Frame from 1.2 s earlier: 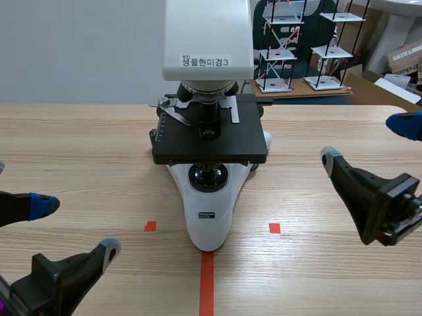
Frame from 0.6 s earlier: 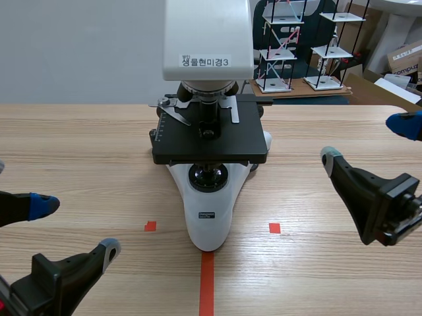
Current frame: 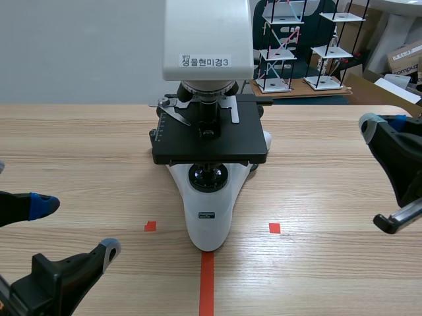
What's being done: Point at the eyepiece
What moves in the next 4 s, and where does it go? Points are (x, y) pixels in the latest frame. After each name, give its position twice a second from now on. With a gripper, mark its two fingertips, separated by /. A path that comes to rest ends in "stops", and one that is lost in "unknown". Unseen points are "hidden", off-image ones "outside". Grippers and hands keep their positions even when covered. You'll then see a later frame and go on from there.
robot's right gripper: (381, 120)/(381, 120) outside outside outside outside stops

